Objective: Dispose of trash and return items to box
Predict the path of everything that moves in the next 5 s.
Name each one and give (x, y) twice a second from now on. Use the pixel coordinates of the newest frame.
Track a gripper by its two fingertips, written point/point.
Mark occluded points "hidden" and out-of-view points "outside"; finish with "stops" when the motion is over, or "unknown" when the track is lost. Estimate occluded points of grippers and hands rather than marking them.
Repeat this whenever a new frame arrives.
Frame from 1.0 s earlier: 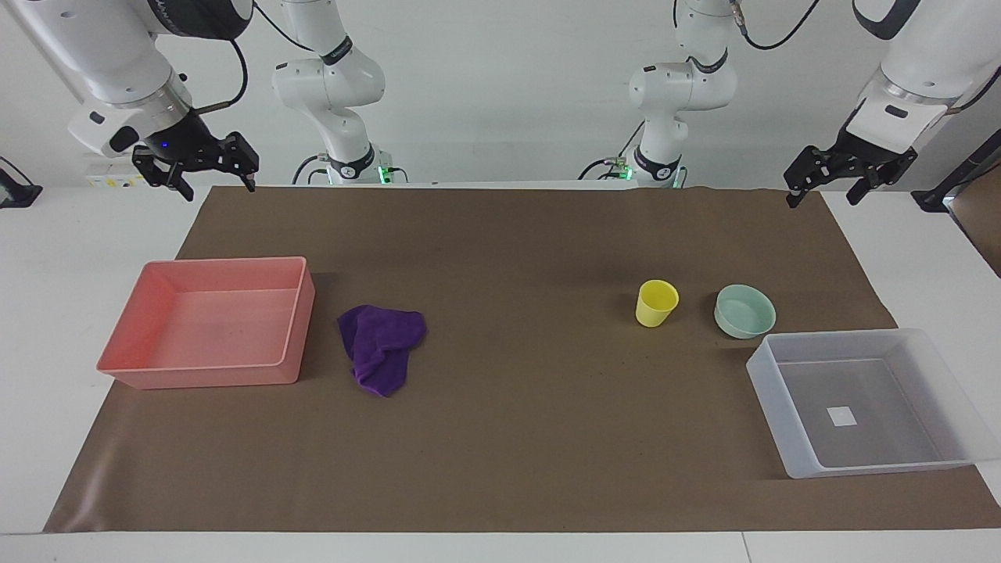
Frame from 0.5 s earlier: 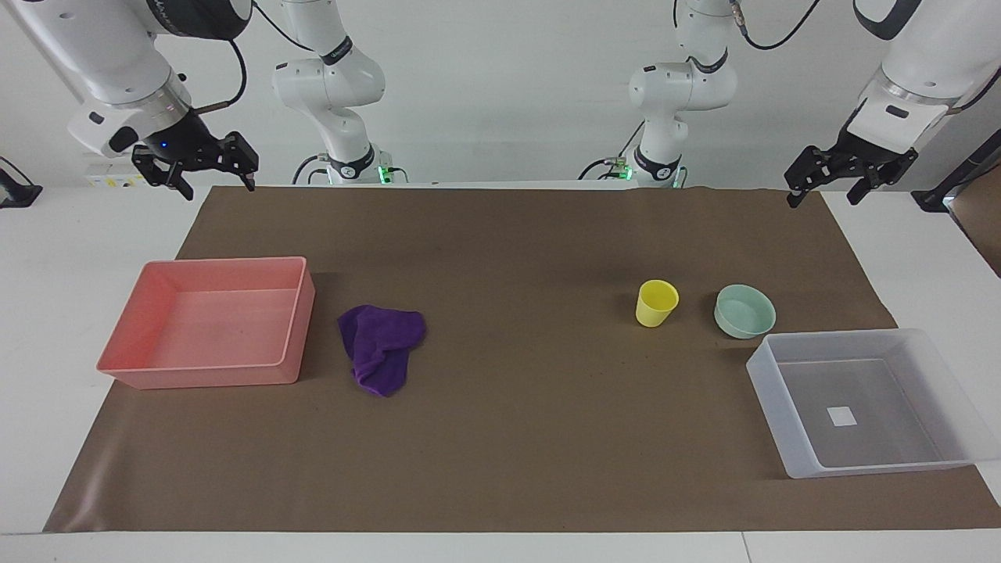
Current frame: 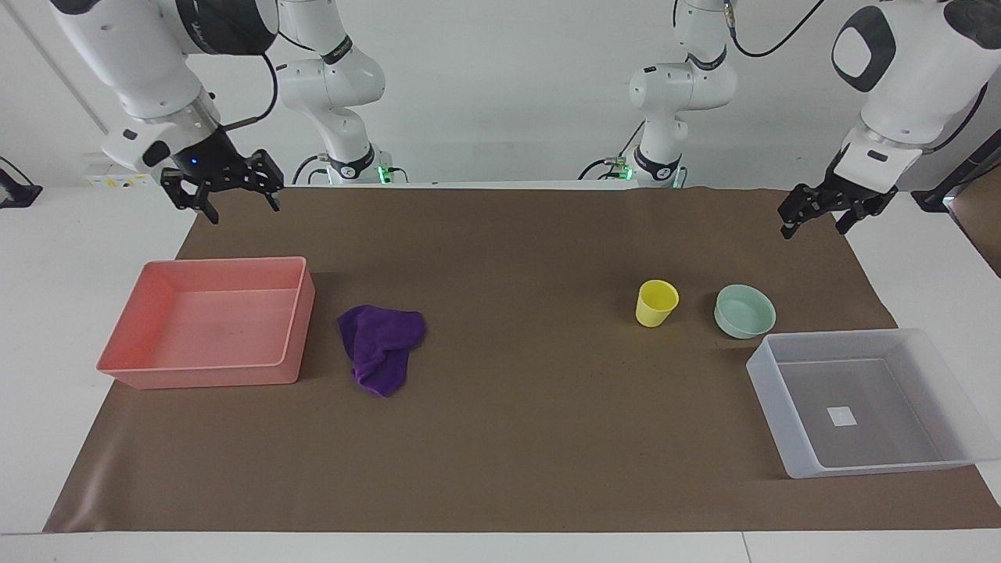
purple cloth: (380, 346) (380, 346) (381, 347) (383, 350) (377, 355) (327, 320) (250, 289) (233, 301) (248, 323) stops
pale green bowl: (745, 311) (745, 311) (743, 305) (740, 290) (796, 280) (852, 390) (838, 414) stops
robot's left gripper: (790, 234)/(841, 229) (754, 279)/(794, 273) (747, 300)/(767, 297) (763, 289)/(765, 289) (821, 273)/(823, 273) (875, 380)/(876, 379) (851, 406)/(862, 400) (827, 343)/(864, 330) (685, 295)/(723, 286) (657, 297)/(693, 289) (670, 300)/(677, 298)
robot's right gripper: (218, 220)/(275, 209) (304, 307)/(356, 297) (335, 349)/(380, 341) (363, 363)/(388, 359) (366, 358)/(372, 357) (316, 313)/(322, 312) (227, 277)/(234, 276) (211, 291)/(218, 290) (229, 319)/(246, 317) (234, 299)/(284, 290) (230, 238)/(284, 230)

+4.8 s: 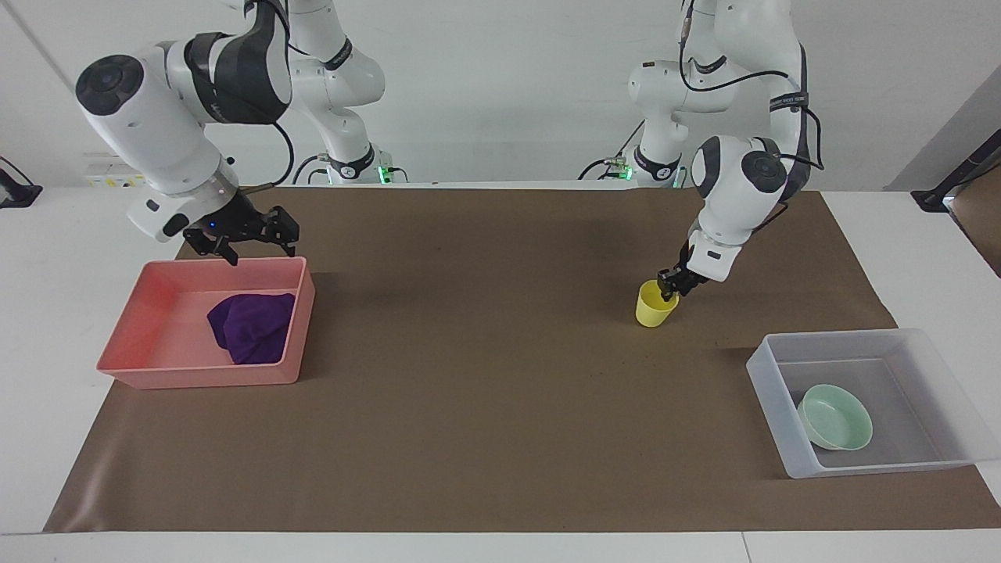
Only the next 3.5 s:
yellow cup: (657, 303) (662, 306) (776, 313) (869, 392) (861, 406) (835, 401) stops
robot's left gripper: (664, 300)/(682, 295) (676, 301)/(677, 300) (797, 300)/(798, 300) (884, 377)/(885, 376) (873, 392)/(874, 392) (842, 387)/(844, 385) (849, 356)/(873, 336) (788, 215)/(833, 205)
robot's right gripper: (237, 261)/(290, 254) (225, 203)/(279, 194) (219, 197)/(274, 191) (217, 198)/(273, 192) (215, 205)/(271, 198) stops

